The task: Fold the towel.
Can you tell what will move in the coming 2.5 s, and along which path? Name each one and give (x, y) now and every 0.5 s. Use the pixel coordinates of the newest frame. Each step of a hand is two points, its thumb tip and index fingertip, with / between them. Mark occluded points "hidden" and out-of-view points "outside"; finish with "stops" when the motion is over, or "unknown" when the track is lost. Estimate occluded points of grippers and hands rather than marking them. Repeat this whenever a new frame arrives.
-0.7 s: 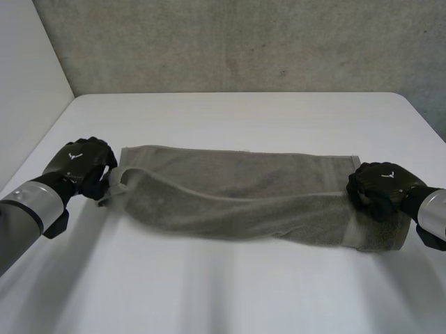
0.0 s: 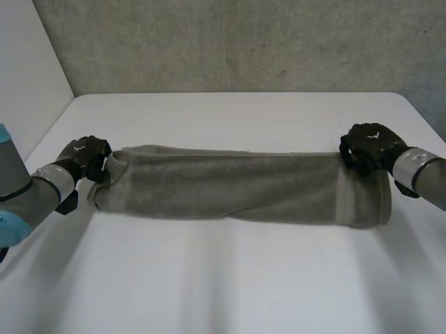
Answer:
gray towel: (244, 185) (240, 177) (236, 179) (232, 180) (237, 182) (275, 184)
left robot hand: (107, 175)/(109, 156) (108, 174)/(111, 157) (106, 182)/(111, 150) (105, 188)/(109, 144) (100, 188)/(103, 143) (95, 191)/(96, 145)
right robot hand: (352, 164)/(344, 152) (340, 145)/(332, 134) (352, 183)/(336, 149) (362, 210)/(340, 167) (372, 188)/(359, 175) (418, 136)/(408, 124)

